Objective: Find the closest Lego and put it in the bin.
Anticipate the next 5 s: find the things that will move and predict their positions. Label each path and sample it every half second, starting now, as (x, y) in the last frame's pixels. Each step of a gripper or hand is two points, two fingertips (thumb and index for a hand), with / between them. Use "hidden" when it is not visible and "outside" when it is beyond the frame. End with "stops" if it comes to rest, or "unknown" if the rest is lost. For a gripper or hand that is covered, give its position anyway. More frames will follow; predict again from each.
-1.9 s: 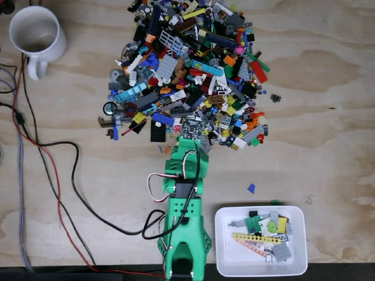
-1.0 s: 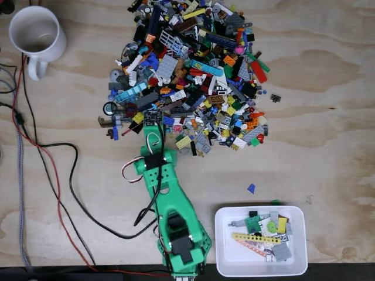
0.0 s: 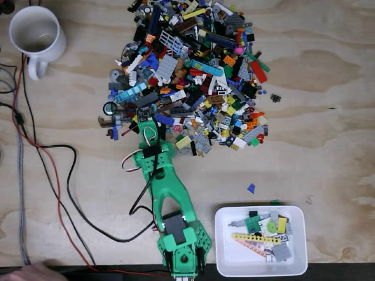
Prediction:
human hand: (63, 279)/(12, 275) (62, 280)/(12, 276) (52, 278)/(34, 280) (49, 278)/(14, 272) (42, 278)/(2, 270) (34, 277)/(2, 274) outside outside outside outside outside
gripper: (157, 156)/(162, 156) (156, 155)/(158, 155) (159, 148)/(159, 148) (161, 147)/(165, 148) (154, 144)/(160, 147) (147, 152)/(153, 155) (155, 162)/(161, 165) (162, 172)/(168, 176) (157, 175)/(163, 178) (161, 168)/(165, 173) (162, 174)/(166, 180)

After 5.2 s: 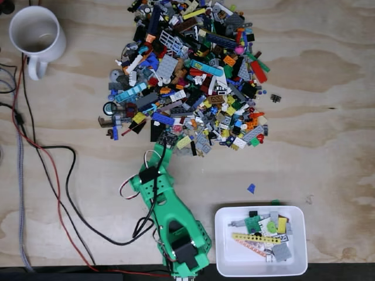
gripper: (158, 182)/(164, 186) (152, 175)/(159, 179) (158, 177)/(165, 182) (160, 173)/(166, 177) (158, 174)/(161, 176) (158, 175)/(161, 177) (159, 177)/(162, 179) (159, 176)/(161, 178) (159, 178)/(161, 179) (174, 161)/(175, 162) (225, 173)/(226, 175)

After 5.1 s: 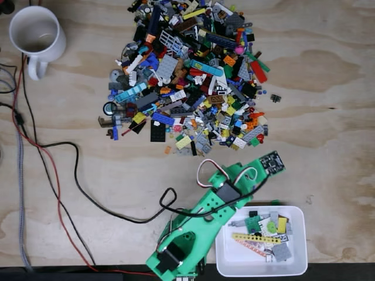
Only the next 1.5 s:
gripper: (232, 178)/(233, 180) (254, 219)/(255, 224) (267, 180)/(268, 183) (189, 138)/(189, 138)

